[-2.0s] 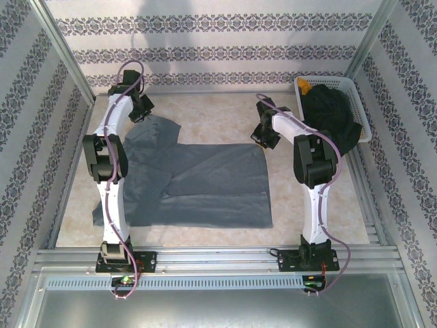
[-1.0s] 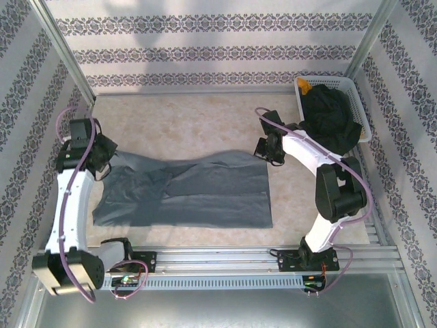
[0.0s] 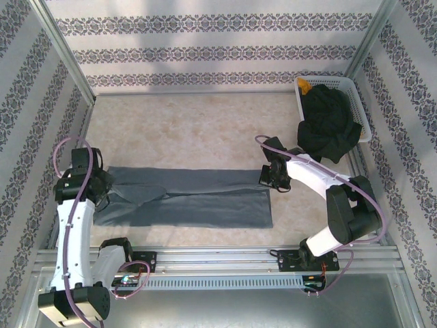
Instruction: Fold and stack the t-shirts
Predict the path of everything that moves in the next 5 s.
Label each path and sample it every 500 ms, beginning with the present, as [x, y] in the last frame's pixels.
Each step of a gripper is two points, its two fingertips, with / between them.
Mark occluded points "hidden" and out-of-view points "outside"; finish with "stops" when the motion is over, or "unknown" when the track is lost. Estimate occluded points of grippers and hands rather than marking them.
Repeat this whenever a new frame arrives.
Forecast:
grey-blue t-shirt: [183, 197] [183, 197] [184, 198] [185, 198] [186, 198] [187, 198] [190, 191] [193, 178] [197, 166] [198, 162] [198, 162]
robot's left gripper: [102, 185]/[102, 185] [102, 196]/[102, 195] [102, 199]/[102, 199] [107, 213]/[107, 213] [110, 216]/[110, 215] [116, 215]/[119, 209] [126, 215]/[130, 207] [140, 182]/[144, 174] [140, 175]/[140, 174] [131, 160]/[131, 160] [125, 162]/[133, 153]
robot's right gripper: [269, 184]/[269, 184] [267, 184]/[273, 185] [264, 191]/[264, 191] [267, 194]/[267, 194] [264, 191]/[265, 191] [260, 194]/[262, 195] [259, 183]/[265, 184] [264, 143]/[270, 146] [257, 133]/[265, 135] [252, 145]/[259, 147] [246, 149]/[254, 151]

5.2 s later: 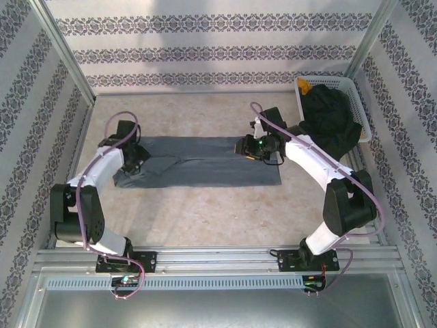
robot's left gripper: [136, 166]/[145, 157] [153, 176]/[159, 169] [156, 169]/[162, 162] [160, 177]/[165, 171] [160, 168]/[162, 166] [162, 168]/[162, 168] [174, 172]/[174, 171] [179, 173]/[179, 173] [181, 177]/[183, 170] [141, 188]/[144, 183] [133, 194]/[137, 189]
robot's right gripper: [236, 152]/[244, 154] [223, 150]/[230, 153] [223, 151]/[230, 154] [223, 152]/[229, 155] [223, 153]/[230, 156] [223, 153]/[229, 156] [225, 152]/[231, 155] [226, 155]/[232, 158] [227, 156]/[234, 160] [218, 164]/[224, 166] [214, 166]/[221, 168]

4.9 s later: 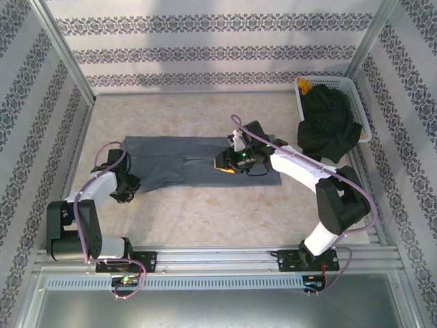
robot's left gripper: [132, 194]/[136, 189] [134, 193]/[136, 191] [138, 189]/[138, 189] [139, 196]/[139, 196] [151, 179]/[156, 175] [181, 177]/[190, 176] [182, 179]/[188, 179] [184, 177]/[184, 177] [189, 172]/[189, 172] [154, 168]/[166, 165] [128, 170]/[138, 165]
robot's right gripper: [214, 166]/[221, 168] [214, 166]/[220, 168] [214, 166]/[220, 168] [214, 165]/[220, 168] [212, 165]/[219, 167] [212, 163]/[219, 166] [216, 159]/[222, 163] [216, 159]/[222, 163] [218, 158]/[224, 162] [219, 160]/[225, 164] [213, 155]/[219, 159]

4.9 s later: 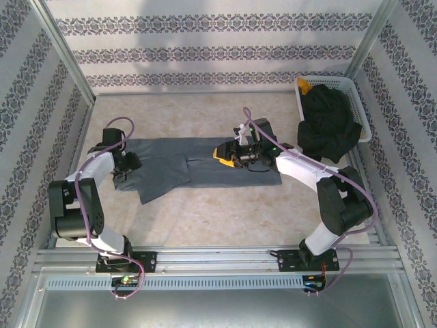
grey-blue t-shirt: [197, 165] [197, 165] [197, 165] [197, 164] [197, 163] [197, 163] [202, 163] [212, 163] [219, 163] stops
robot's left gripper: [127, 170]/[138, 164] [133, 175]/[141, 171] [136, 169]/[136, 169] [131, 152]/[131, 152] [128, 152]/[131, 150] [138, 168]/[144, 161] [151, 185]/[155, 176] [170, 137]/[174, 130] [195, 120]/[200, 112] [192, 179]/[200, 171] [196, 234]/[206, 227]
robot's right gripper: [214, 155]/[220, 160] [213, 155]/[219, 159] [213, 155]/[219, 160] [213, 157]/[219, 161] [215, 157]/[221, 161] [251, 146]/[253, 147] [262, 156]/[265, 156] [258, 200]/[263, 200] [228, 202]/[237, 206] [253, 212]/[265, 216] [251, 217]/[254, 218]

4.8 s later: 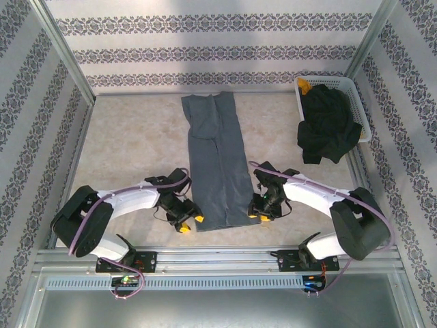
grey-blue t-shirt: [219, 163] [218, 165] [217, 159] [216, 145] [216, 139] [216, 139] [216, 138] [212, 152] [208, 147] [206, 143] [206, 143]
robot's left gripper: [191, 229]/[202, 221] [198, 232]/[202, 230] [197, 218]/[198, 218] [198, 159]/[198, 159] [193, 146]/[198, 137] [188, 186]/[194, 176] [198, 175]/[198, 175] [194, 195]/[194, 194] [186, 166]/[186, 165] [180, 127]/[182, 119] [203, 159]/[207, 147]
robot's right gripper: [251, 216]/[259, 218] [250, 219]/[251, 219] [246, 219]/[246, 219] [240, 159]/[240, 159] [234, 136]/[242, 141] [241, 169]/[251, 175] [242, 173]/[242, 173] [242, 189]/[242, 189] [240, 165]/[240, 166] [225, 115]/[231, 121] [240, 123]/[248, 131]

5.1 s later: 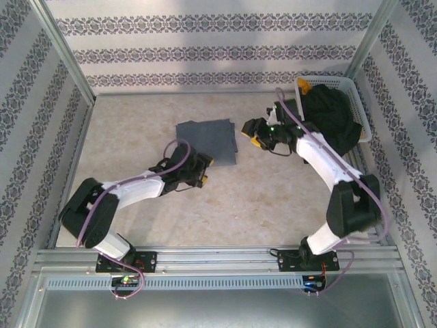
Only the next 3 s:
grey-blue t-shirt: [206, 143] [206, 142] [171, 124] [125, 113] stops
robot's left gripper: [207, 174]/[212, 161] [223, 163]/[225, 155] [182, 139]/[182, 138] [138, 125]/[138, 125] [126, 135]/[131, 116] [112, 174]/[135, 165] [115, 157]/[138, 151]
robot's right gripper: [242, 131]/[251, 139] [250, 144]/[258, 151] [255, 144]/[263, 152] [249, 144]/[257, 152] [251, 128]/[264, 141] [286, 148]/[311, 151] [289, 147]/[313, 149]

